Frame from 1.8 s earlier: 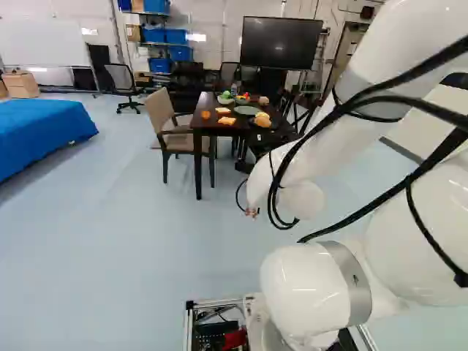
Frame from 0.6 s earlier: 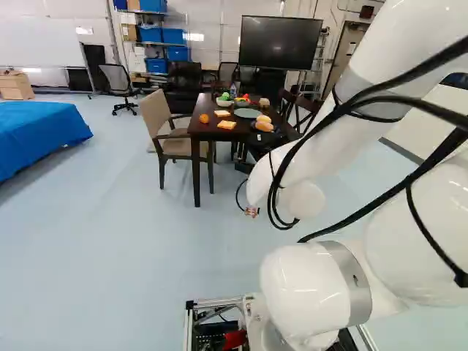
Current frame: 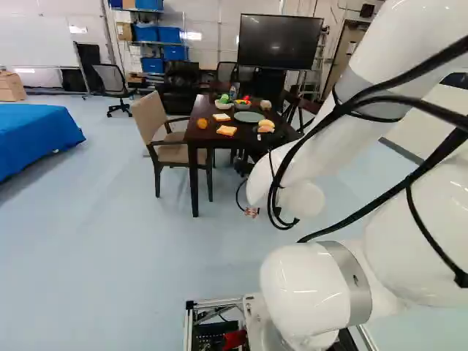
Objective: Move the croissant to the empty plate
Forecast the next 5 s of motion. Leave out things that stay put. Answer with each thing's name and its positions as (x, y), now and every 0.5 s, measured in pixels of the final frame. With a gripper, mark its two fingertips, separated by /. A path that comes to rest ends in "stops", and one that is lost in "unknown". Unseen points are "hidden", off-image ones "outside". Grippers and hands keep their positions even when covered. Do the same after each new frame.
golden croissant: (202, 124) (200, 129) (203, 135) (206, 141) (209, 148) (209, 152) (209, 156) stops
robot's right gripper: (242, 161)/(273, 161) (242, 161)/(273, 161) (242, 161)/(273, 161) (242, 161)/(273, 161) (242, 161)/(273, 161) (242, 161)/(273, 161) (242, 161)/(273, 161) (241, 152)/(272, 152) (237, 140)/(267, 140) (229, 140)/(258, 139) (219, 143)/(247, 141)

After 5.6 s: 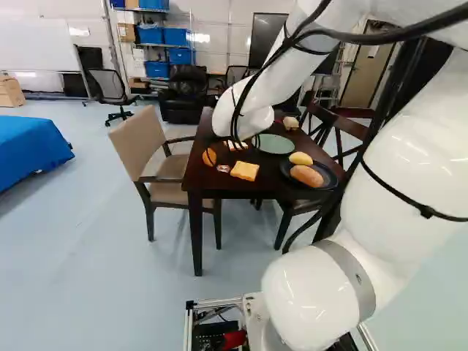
robot's right gripper: (209, 145)/(237, 142) (205, 145)/(233, 142) (202, 146)/(230, 142) (199, 151)/(227, 147) (198, 154)/(224, 150) (199, 159)/(225, 155) (199, 159)/(225, 155) (202, 160)/(221, 157) (203, 160)/(219, 157) stops

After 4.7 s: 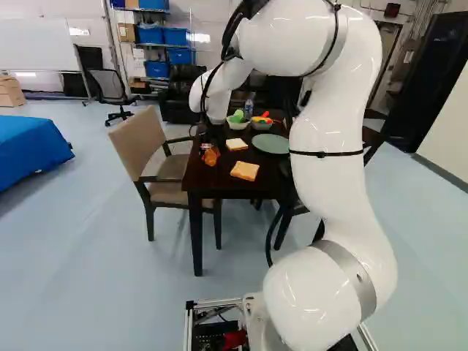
golden croissant: (210, 157) (212, 152) (219, 145) (228, 138) (238, 130) (248, 128) (258, 126) (267, 125) (273, 128) (276, 133) (276, 139)
robot's right gripper: (204, 160)/(218, 158) (205, 154)/(219, 152) (213, 147)/(227, 146) (222, 140)/(236, 139) (232, 131)/(246, 131) (243, 127)/(257, 127) (252, 126)/(266, 126) (261, 125)/(274, 125) (268, 128)/(281, 129) (272, 134)/(285, 135) (271, 140)/(283, 141)

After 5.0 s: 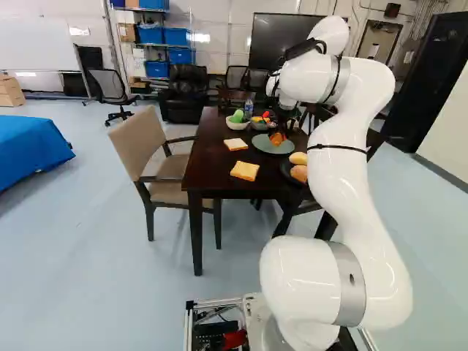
robot's right gripper: (271, 140)/(283, 141) (271, 143)/(283, 144) (266, 140)/(289, 142) (267, 136)/(290, 138) (268, 132)/(292, 134) (269, 126)/(294, 128) (270, 121)/(295, 123) (271, 115)/(297, 117) stops

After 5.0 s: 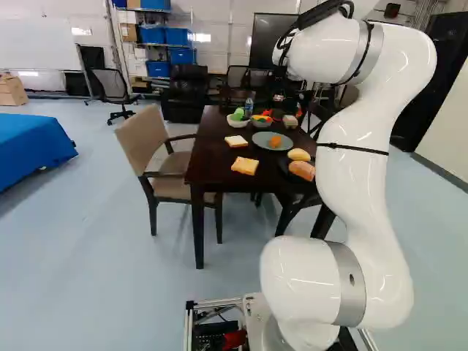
golden croissant: (275, 141) (275, 137) (275, 134) (274, 129) (273, 126) stops
robot's right gripper: (271, 115)/(297, 117) (271, 115)/(297, 117) (271, 115)/(297, 117) (271, 115)/(297, 117) (271, 115)/(297, 117) (271, 115)/(297, 117) (271, 115)/(297, 117) (269, 116)/(295, 118) (265, 118)/(291, 120) (260, 122)/(286, 123) (254, 127)/(280, 129)

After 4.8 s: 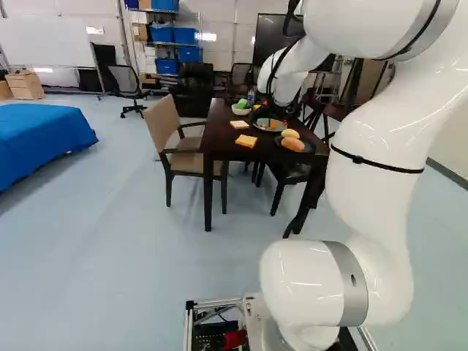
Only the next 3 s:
robot's right gripper: (257, 125)/(282, 126) (250, 132)/(277, 134) (246, 142)/(274, 142) (243, 150)/(273, 150) (242, 157)/(273, 157) (242, 161)/(273, 160) (242, 161)/(273, 161)

